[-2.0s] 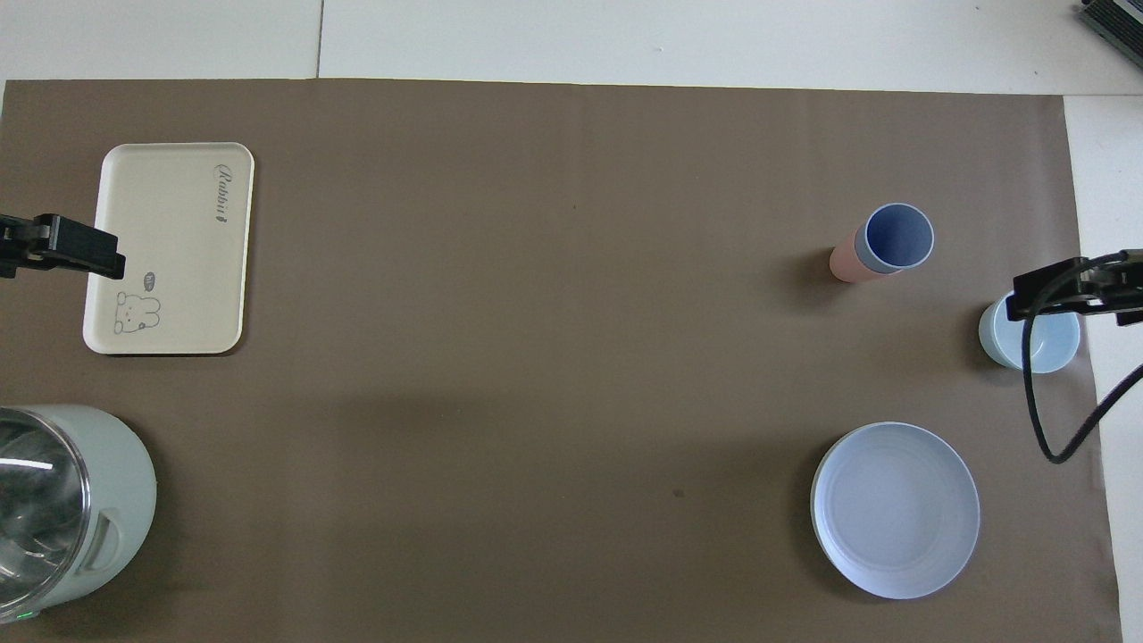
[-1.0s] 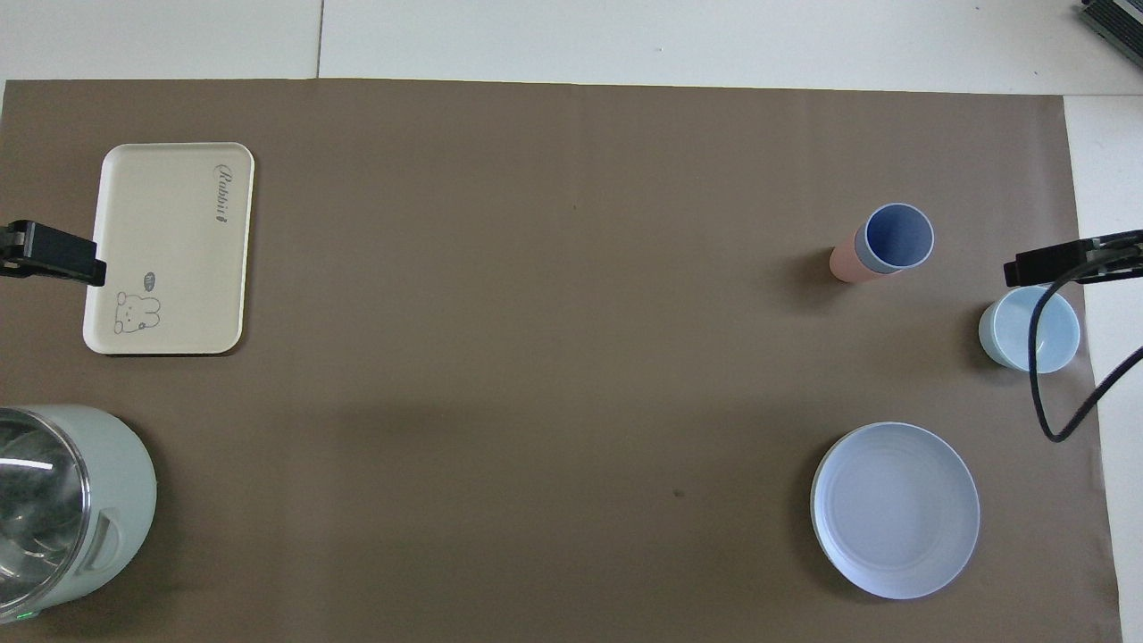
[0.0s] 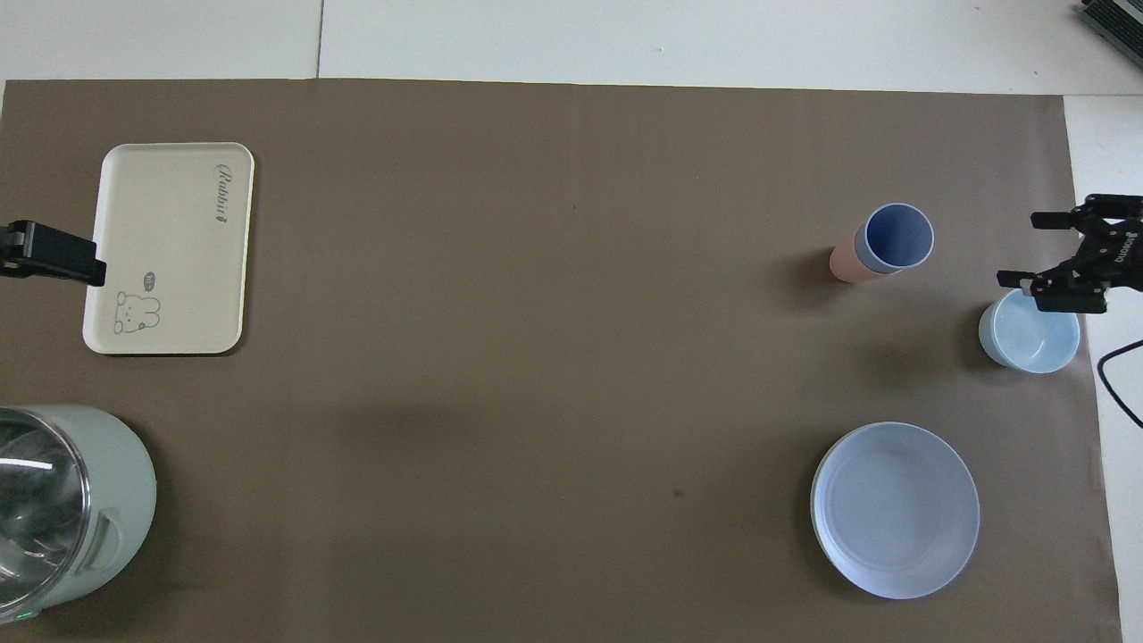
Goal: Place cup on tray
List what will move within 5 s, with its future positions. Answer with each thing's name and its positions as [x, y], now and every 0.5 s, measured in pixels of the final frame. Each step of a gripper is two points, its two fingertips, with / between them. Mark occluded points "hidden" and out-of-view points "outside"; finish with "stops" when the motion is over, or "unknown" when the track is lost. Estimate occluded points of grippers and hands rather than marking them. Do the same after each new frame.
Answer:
blue cup: [884, 241] [884, 241] [884, 241] [884, 241] [884, 241] [884, 240] [892, 225] [895, 195] [853, 175] [755, 193] [692, 232]
pink cup: [868, 250] [868, 250] [868, 250] [868, 250] [868, 250] [868, 249] [873, 236] [880, 214] [853, 209] [776, 233] [716, 262]
robot's left gripper: [92, 273]/outside [92, 273]/outside [92, 273]/outside [92, 273]/outside [92, 273]/outside [95, 276]/outside [95, 278]/outside [101, 271]/outside [248, 202]/[179, 234] [463, 110]/[417, 161] [606, 148]/[560, 194]
robot's right gripper: [1031, 220]/[999, 274] [954, 237]/[929, 289] [918, 236]/[894, 287] [900, 230]/[874, 281] [886, 228]/[860, 279] [879, 225]/[851, 274] [878, 219]/[852, 261] [889, 189]/[859, 232] [872, 185]/[831, 225] [783, 209]/[730, 247] [734, 240]/[682, 283]

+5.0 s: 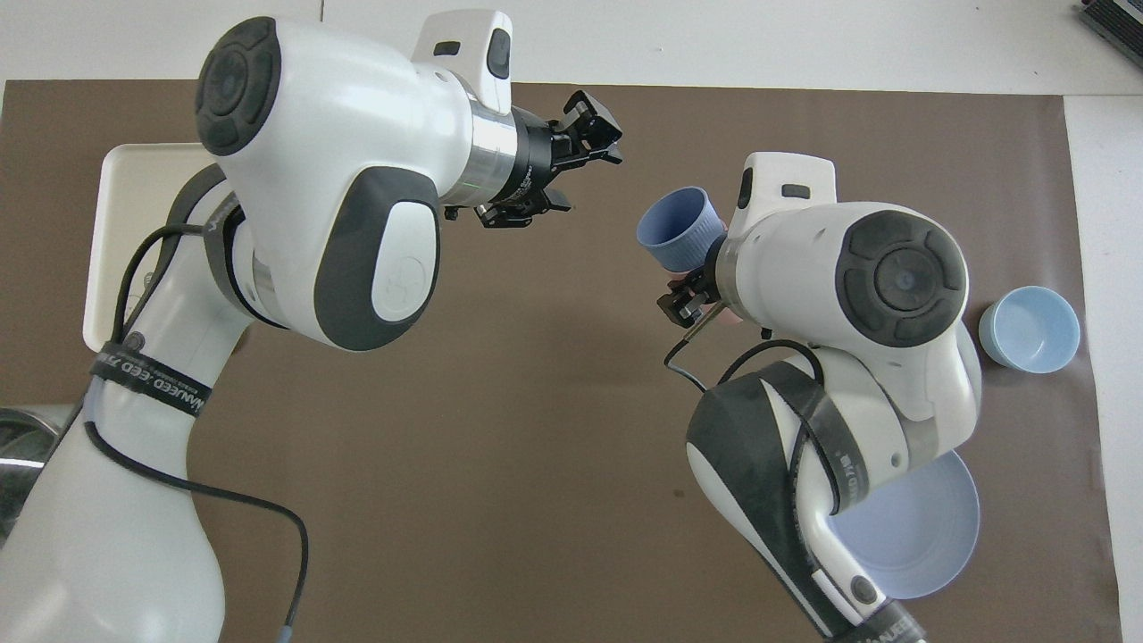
blue cup: [688, 234] [664, 248] [664, 247] [651, 236] [614, 200] [490, 154] [242, 110] [100, 189] [62, 230] [101, 233] [102, 231]
pink cup: [713, 264] [700, 273] [700, 273] [699, 273] [696, 271] [702, 263] [728, 240] [803, 195] [859, 180] [872, 185] [875, 210]
robot's left gripper: [612, 152]/[565, 197] [636, 209]/[593, 243] [643, 259]/[611, 279] [644, 274]/[636, 279] [634, 263]/[629, 267] [457, 149]/[453, 154] [193, 120]/[189, 123] [50, 204]/[45, 205] [30, 234]/[24, 235] [75, 225]/[54, 229] [105, 180]/[33, 188]
robot's right gripper: [732, 241]/[680, 285] [720, 249]/[672, 298] [720, 247]/[672, 297] [714, 253]/[667, 303] [715, 249]/[667, 299] [718, 242]/[669, 292] [755, 216]/[702, 262] [823, 173]/[775, 216] [872, 161]/[836, 199] [881, 166]/[847, 203] [886, 195]/[856, 236]

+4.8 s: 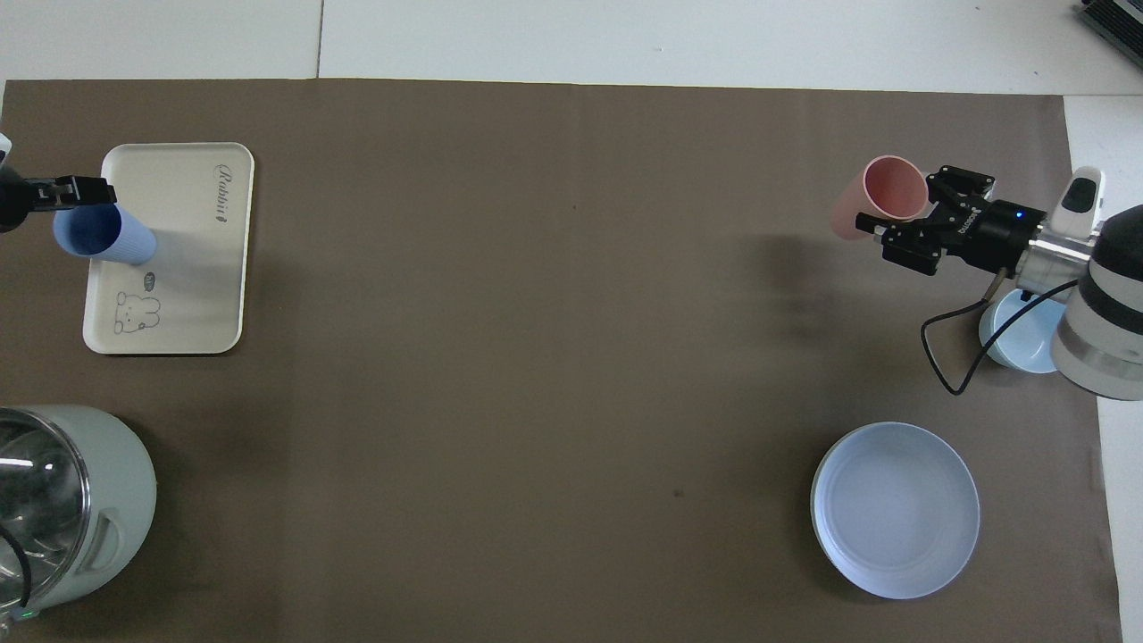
pink cup: [880, 198] [866, 231] [861, 239] stops
robot's left gripper: [104, 192]/[46, 200] [96, 180]/[15, 185] [162, 209]/[68, 212] [122, 286]/[17, 291] [142, 289]/[42, 295] [143, 300]/[44, 307] [127, 307]/[25, 312] [107, 307]/[4, 316] stops
robot's right gripper: [888, 180]/[857, 219] [872, 209]/[843, 252] [864, 221]/[836, 263] [872, 218]/[839, 267] [894, 206]/[859, 252] [954, 191]/[908, 233] [976, 209]/[906, 238] [1050, 290]/[958, 284] [1106, 316]/[1009, 309] [1102, 305]/[1003, 301] [1114, 301]/[1014, 297]

